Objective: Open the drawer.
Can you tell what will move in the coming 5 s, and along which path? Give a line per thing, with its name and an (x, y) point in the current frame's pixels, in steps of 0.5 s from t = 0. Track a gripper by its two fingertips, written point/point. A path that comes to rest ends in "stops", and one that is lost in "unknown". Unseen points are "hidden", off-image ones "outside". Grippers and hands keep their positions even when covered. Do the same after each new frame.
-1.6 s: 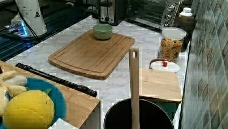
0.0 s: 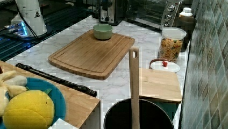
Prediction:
wooden drawer with black handle: (50, 87) (50, 87) (50, 87) (50, 87) (50, 87) (50, 87) (50, 87) (50, 87) (55, 84) (60, 79) (66, 74)
black robot gripper: outside (83, 26)/(104, 22) (69, 35)/(90, 31) (50, 47)/(74, 41) (47, 58)/(70, 51) (48, 69)/(69, 60) (48, 77)/(68, 69) (47, 81)/(67, 77) (52, 78)/(73, 74) (60, 73)/(81, 68) (68, 68)/(88, 62)

